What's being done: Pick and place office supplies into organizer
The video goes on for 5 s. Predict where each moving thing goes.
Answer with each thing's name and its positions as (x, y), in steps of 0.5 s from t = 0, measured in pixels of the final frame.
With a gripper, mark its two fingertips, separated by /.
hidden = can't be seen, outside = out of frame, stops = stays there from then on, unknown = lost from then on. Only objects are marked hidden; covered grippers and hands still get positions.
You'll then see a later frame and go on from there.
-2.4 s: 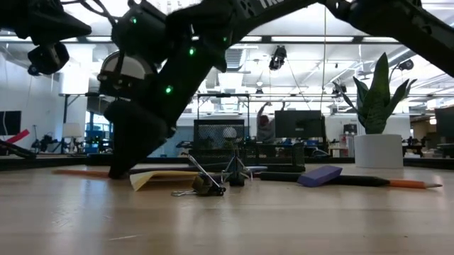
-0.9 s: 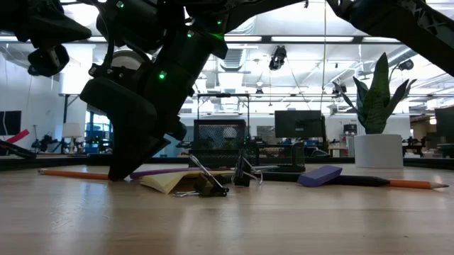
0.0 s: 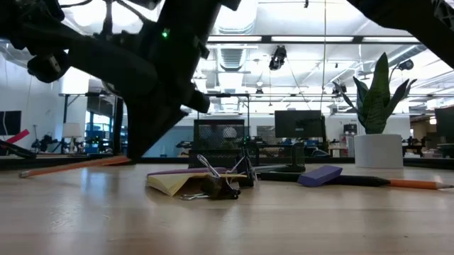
orange pencil: (77, 166) (64, 165) (53, 185) (53, 185) (53, 185) (57, 185) (61, 185) (61, 185) (58, 174) stops
robot's left gripper: (84, 47)/(84, 47) (83, 53)/(83, 53) (44, 78)/(44, 78) outside outside (1, 102)/(1, 102) (1, 103)/(1, 103) (1, 103)/(1, 103) (4, 97)/(4, 97) outside outside
robot's right gripper: (135, 155)/(135, 155) (147, 145)/(147, 145) (137, 170)/(137, 170) (136, 166)/(136, 166) (120, 177)/(120, 177) (130, 179)/(130, 179) (134, 170)/(134, 170) (140, 178)/(140, 178) (136, 186)/(136, 186) (134, 188)/(134, 188) (133, 188)/(133, 188)

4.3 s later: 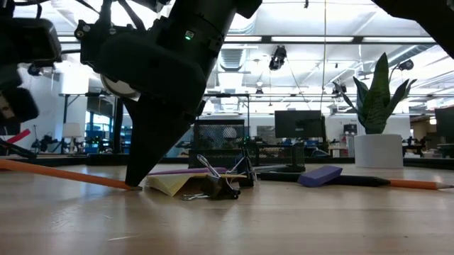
orange pencil: (57, 174) (56, 174) (55, 173) (54, 173) (54, 173) (54, 173) (67, 135) (94, 86) (134, 70) (165, 82) (185, 104)
robot's left gripper: outside outside outside outside outside outside outside (35, 70)/(34, 70) (86, 58)/(86, 58) (134, 59)/(134, 59) (163, 74)/(163, 74)
robot's right gripper: (134, 188)/(134, 188) (132, 188)/(132, 188) (133, 188)/(133, 188) (132, 188)/(132, 188) (131, 188)/(131, 188) (131, 187)/(131, 187) (135, 90)/(135, 90) (206, 20)/(207, 20) outside (304, 13)/(304, 13) (357, 45)/(357, 45)

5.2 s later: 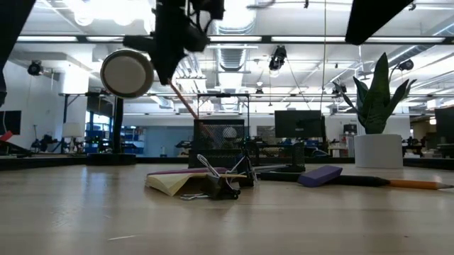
orange pencil: (192, 111) (196, 116) (201, 120) (204, 123) stops
robot's left gripper: (165, 85)/(165, 85) (175, 90)/(174, 91) (187, 90)/(184, 91) (189, 83)/(183, 87) (172, 49)/(176, 45) (152, 82)/(159, 72) (159, 102)/(166, 91) (166, 110)/(173, 100) (169, 112)/(176, 103) (174, 113)/(181, 103) (175, 112)/(179, 107)
robot's right gripper: (352, 44)/(352, 44) (351, 46)/(351, 46) (350, 46)/(350, 47) (348, 48)/(348, 48) (352, 66)/(353, 66) (340, 71)/(340, 71) (339, 70)/(339, 70) (341, 71)/(342, 71) (341, 71)/(341, 71) (341, 72)/(341, 72) (337, 74)/(337, 74)

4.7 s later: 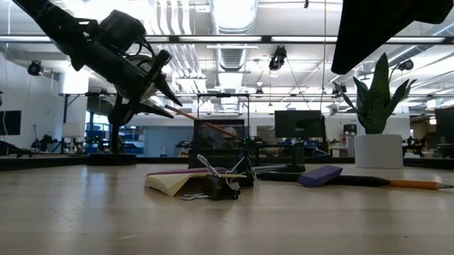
orange pencil: (204, 123) (206, 123) (208, 121) (210, 115) (199, 105) (201, 109) (202, 119) (199, 127) stops
robot's left gripper: (174, 114)/(180, 105) (175, 112)/(178, 107) (177, 101)/(179, 98) (183, 84)/(183, 84) (176, 68)/(176, 68) (187, 67)/(187, 67) (190, 79)/(191, 77) (183, 60)/(185, 55) (145, 52)/(147, 40) (110, 46)/(109, 30) (93, 75)/(94, 60)
robot's right gripper: (338, 73)/(338, 73) (337, 74)/(337, 74) (339, 74)/(339, 74) (341, 75)/(341, 75) (337, 78)/(337, 78) (336, 79)/(336, 79) (336, 79)/(336, 79) (326, 83)/(326, 83) (343, 146)/(343, 146) (321, 126)/(321, 126) (432, 159)/(429, 162)

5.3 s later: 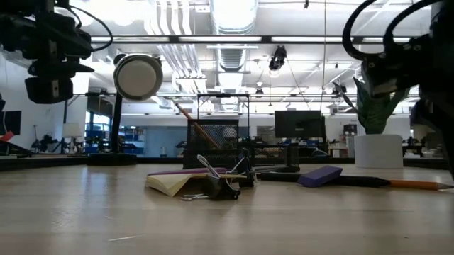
orange pencil: (378, 182) (378, 182) (378, 182) (378, 182) (378, 182) (378, 181) (380, 181) (384, 182) (387, 182) (388, 181) (391, 176)
robot's left gripper: (91, 77)/(92, 62) (97, 71)/(97, 56) (96, 72)/(97, 57) (96, 72)/(97, 57) (95, 77)/(96, 62) (97, 70)/(96, 54) (97, 68)/(96, 53) (97, 68)/(96, 52) (97, 68)/(96, 52) (97, 68)/(96, 53) (98, 65)/(97, 49)
robot's right gripper: outside outside (426, 187)/(416, 184) (398, 189)/(395, 186) (372, 189)/(371, 188) (367, 193)/(368, 192) (408, 178)/(422, 181) outside outside outside outside

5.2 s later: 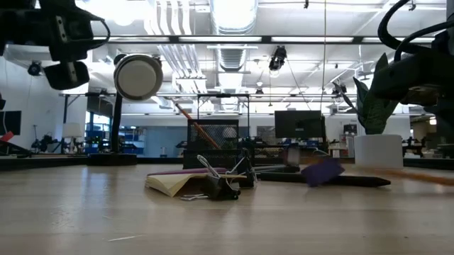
orange pencil: (394, 173) (445, 183) (443, 183) (393, 181) (393, 181) (392, 180) (406, 180) (397, 181) stops
purple eraser: (323, 171) (342, 185) stops
robot's left gripper: (107, 48)/(105, 32) (132, 63)/(129, 46) (153, 67)/(151, 50) (150, 56)/(147, 39) (150, 55)/(147, 38) (148, 56)/(145, 39) stops
robot's right gripper: outside outside outside (349, 170)/(349, 170) (379, 166)/(383, 166) (406, 158)/(419, 155) (388, 174)/(393, 172) (347, 159)/(351, 157) outside outside outside

